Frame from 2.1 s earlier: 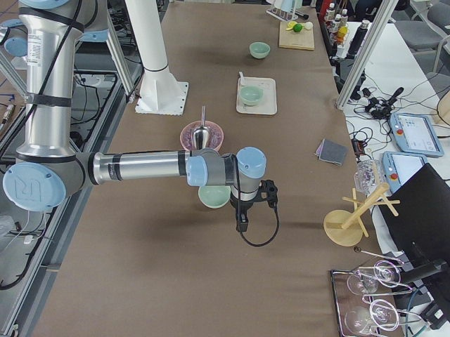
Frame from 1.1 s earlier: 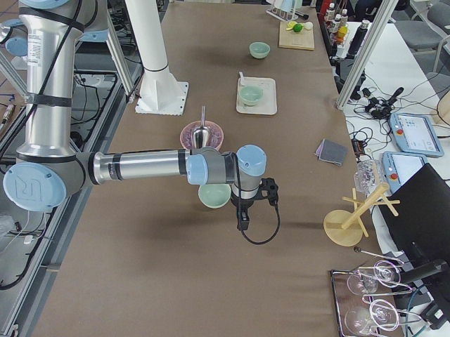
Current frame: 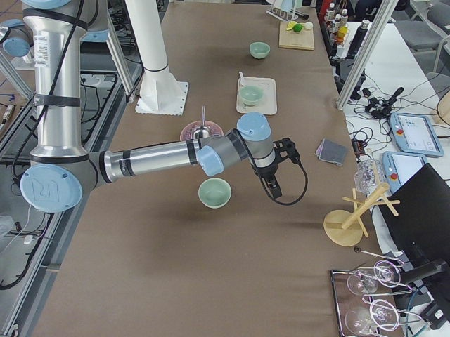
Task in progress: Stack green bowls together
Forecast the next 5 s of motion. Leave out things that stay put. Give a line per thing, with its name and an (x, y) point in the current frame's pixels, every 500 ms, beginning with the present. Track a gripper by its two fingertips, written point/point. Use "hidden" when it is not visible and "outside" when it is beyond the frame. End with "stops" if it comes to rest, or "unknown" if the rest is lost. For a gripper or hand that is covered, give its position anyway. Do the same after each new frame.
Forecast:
green bowl: (259, 50) (259, 50) (259, 50) (259, 50) (259, 50) (259, 50) (259, 50) (260, 50) (260, 52) (260, 58) (260, 65)
robot's left gripper: outside outside (275, 5)/(271, 10) (269, 20)/(268, 26) (266, 31)/(264, 37) (261, 39)/(260, 44) (260, 42)/(258, 46) (260, 44)/(259, 46) (261, 44)/(261, 44) (264, 43)/(263, 43) (258, 59)/(258, 59)
robot's right gripper: (266, 175)/(276, 195) (268, 157)/(274, 177) (264, 159)/(267, 178) (253, 169)/(255, 188) (247, 168)/(248, 187) stops

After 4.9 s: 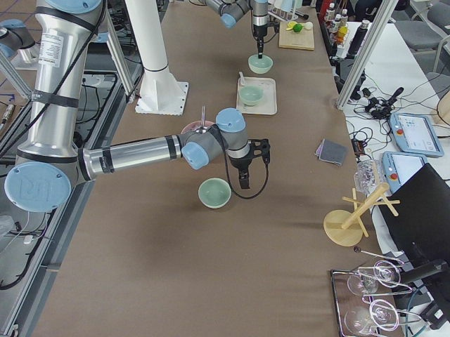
green bowl: (260, 64) (257, 72) (255, 80) (252, 88) (251, 90) (251, 90) (251, 91) stops
robot's left gripper: (258, 57)/(258, 57) (254, 71)/(254, 71) (249, 80)/(249, 81) (249, 81)/(249, 82) (248, 82)/(248, 83) (248, 83)/(248, 83) (248, 84)/(248, 84) stops

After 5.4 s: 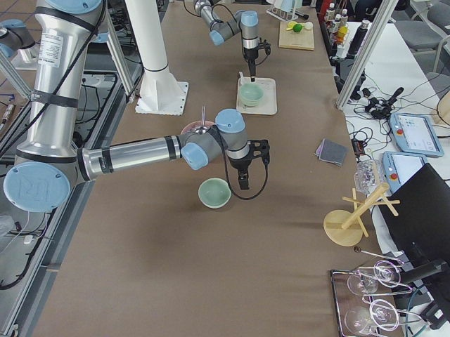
green bowl: (214, 193) (214, 193) (214, 193) (214, 193) (214, 193) (214, 193) (214, 193) (214, 193) (214, 193) (214, 193) (226, 181)
robot's left gripper: (250, 73)/(251, 80) (255, 46)/(254, 54) (267, 12)/(263, 20) outside/(260, 1) outside/(255, 1) stops
robot's right gripper: (246, 169)/(247, 188) (244, 170)/(245, 189) (237, 176)/(238, 196) (226, 188)/(225, 208) (221, 194)/(220, 212) (218, 195)/(217, 210) (214, 198)/(214, 209) (212, 200)/(212, 210) (212, 202)/(212, 209) (213, 203)/(212, 209) (213, 205)/(213, 206)

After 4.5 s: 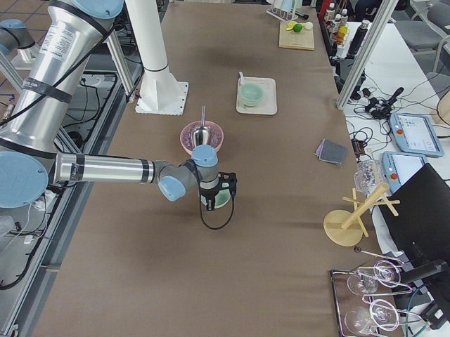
green bowl: (214, 193) (226, 181) (238, 168) (248, 139) (257, 103) (258, 83) (252, 81) (252, 84) (252, 87) (252, 90) (252, 91)
robot's left gripper: outside/(253, 1) outside/(253, 0) outside/(252, 1) outside/(250, 1) outside/(248, 2) outside/(245, 2) stops
robot's right gripper: (213, 203)/(212, 209) (213, 205)/(213, 206) (230, 186)/(230, 187) (265, 145)/(265, 145) (264, 102)/(264, 103) (253, 88)/(253, 89) (249, 85)/(249, 86) (250, 89)/(250, 89) (250, 93)/(250, 93) stops

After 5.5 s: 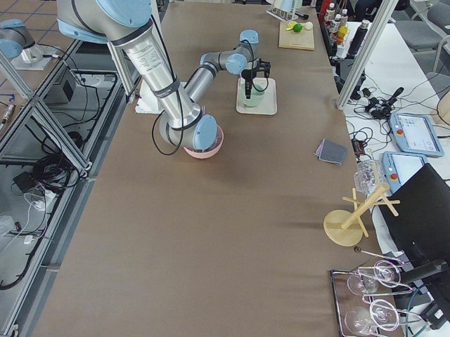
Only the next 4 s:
robot's right gripper: (248, 93)/(248, 98) (251, 85)/(251, 96) (260, 92)/(260, 104) (272, 112)/(275, 125) (277, 153)/(284, 169) (246, 204)/(252, 224) (229, 216)/(232, 238) (230, 210)/(232, 232) (230, 206)/(233, 228)

